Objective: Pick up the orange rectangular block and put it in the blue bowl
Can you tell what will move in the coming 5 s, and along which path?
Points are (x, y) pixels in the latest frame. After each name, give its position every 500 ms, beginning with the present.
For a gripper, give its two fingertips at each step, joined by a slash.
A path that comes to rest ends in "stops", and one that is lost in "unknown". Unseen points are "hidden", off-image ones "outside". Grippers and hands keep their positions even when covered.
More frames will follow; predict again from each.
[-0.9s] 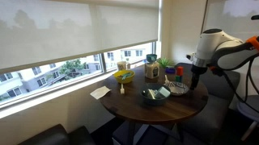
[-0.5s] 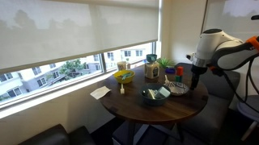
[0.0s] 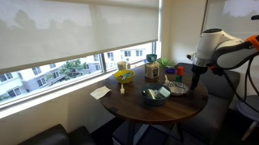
orange rectangular block: (180, 71) (180, 71) (180, 71) (180, 71) (180, 71) (180, 71) (180, 66) (179, 59) (178, 57) (159, 68) (151, 79)
gripper: (193, 81)/(192, 89) (201, 73)/(198, 79) (198, 59)/(192, 62) (189, 61)/(183, 63) (185, 66)/(179, 69) (182, 68)/(177, 70) (180, 70)/(177, 71) (180, 56)/(178, 58) (178, 54)/(177, 56) (157, 64)/(157, 66) (150, 75)/(151, 77)

